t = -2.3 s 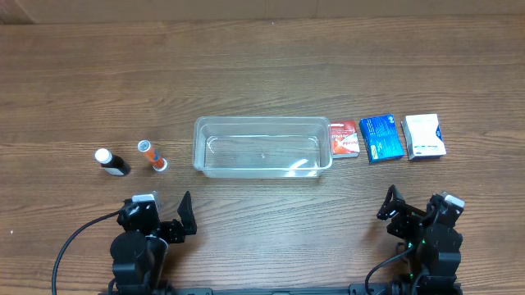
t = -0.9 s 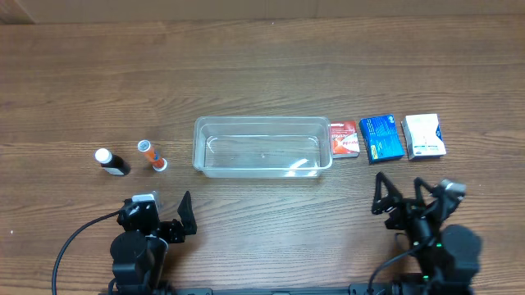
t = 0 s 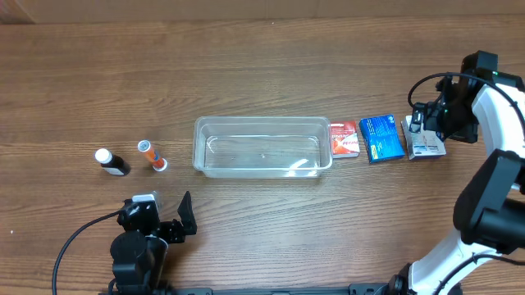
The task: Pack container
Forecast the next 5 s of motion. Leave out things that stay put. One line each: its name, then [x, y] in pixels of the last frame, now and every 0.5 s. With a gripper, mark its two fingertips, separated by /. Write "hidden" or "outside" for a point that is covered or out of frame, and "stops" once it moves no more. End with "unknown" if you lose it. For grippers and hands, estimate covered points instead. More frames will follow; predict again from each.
white box: [423, 137] [373, 139] [324, 141] [297, 145] [304, 152] [305, 153] stops
blue box: [381, 138] [381, 138] [381, 138] [381, 138] [381, 138] [385, 138] [389, 138] [394, 138] [330, 144] [267, 150] [274, 150]
robot's right gripper: [410, 133]/[449, 137] [409, 141]/[439, 147] [300, 124]/[330, 123] [290, 150]/[319, 151] [296, 155]/[327, 147] [380, 85]/[425, 90] [371, 135]/[407, 133] [379, 153]/[408, 154] [274, 132]/[306, 128] [256, 156]/[287, 155] [266, 158]/[300, 152]

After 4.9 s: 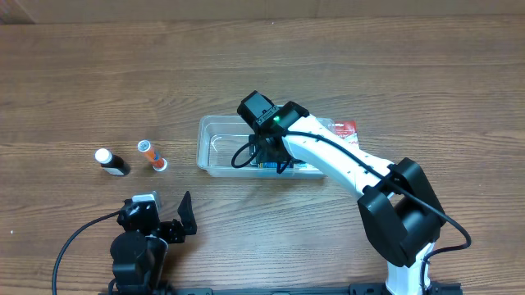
clear plastic container: [267, 147] [267, 147] [264, 147] [249, 147] stops
white box: [308, 151] [308, 151] [305, 151] [292, 151] stops
blue box: [274, 150] [274, 150] [271, 150] [259, 151] stops
red medicine box: [345, 139] [345, 139] [345, 139] [345, 140] [345, 140] [346, 134] [351, 104] [239, 151] [234, 152] [229, 154] [226, 155]
robot's right gripper: [264, 159]/[297, 154] [364, 84]/[410, 95] [341, 135]/[375, 141] [341, 129]/[380, 132] [331, 141]/[366, 140] [330, 147]/[362, 146] [337, 113]/[367, 113] [230, 151]/[257, 147] [215, 160]/[244, 156] [217, 157]/[253, 152] [392, 75]/[437, 101]

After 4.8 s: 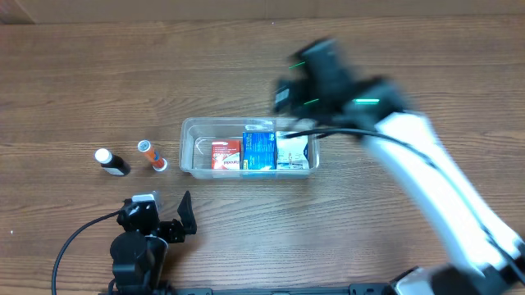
dark bottle with white cap: [112, 162] [112, 162] [112, 162] [113, 162] [113, 152] [119, 117] [178, 139] [200, 153] [199, 155] [198, 151] [197, 147]
robot's left gripper: [146, 197]/[187, 194] [128, 187]/[172, 180] [65, 160]/[117, 137] [79, 170]/[111, 151] [107, 160]/[115, 156] [121, 94]/[133, 92] [196, 139]/[205, 139] [194, 142]/[204, 141] [156, 118]/[204, 110] [122, 161]/[153, 149] [140, 153]/[148, 150]
robot's right gripper: [286, 97]/[332, 103] [421, 92]/[462, 124] stops

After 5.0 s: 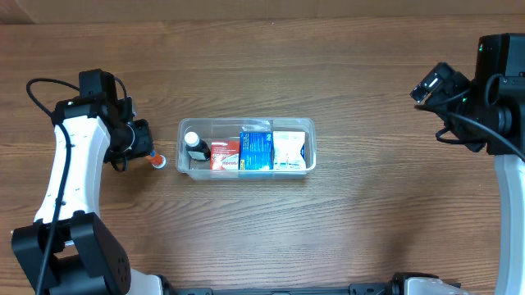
orange tube: [150, 154] [153, 140] [192, 146] [193, 160] stops
robot's left gripper: [140, 153]/[148, 150] [136, 130]/[147, 128] [182, 152]/[192, 152] [184, 161]/[193, 162] [146, 145]/[194, 144] [65, 221]/[129, 211] [98, 175]/[156, 173] [145, 179]/[192, 187] [154, 179]/[198, 186] stops
robot's right gripper: [420, 93]/[462, 124] [420, 93]/[462, 124] [420, 93]/[462, 124] [420, 93]/[461, 124] [420, 93]/[461, 124] [420, 93]/[461, 124] [420, 93]/[461, 124] [420, 93]/[461, 124] [420, 93]/[461, 124] [424, 96]/[466, 128] [402, 165]/[445, 180]

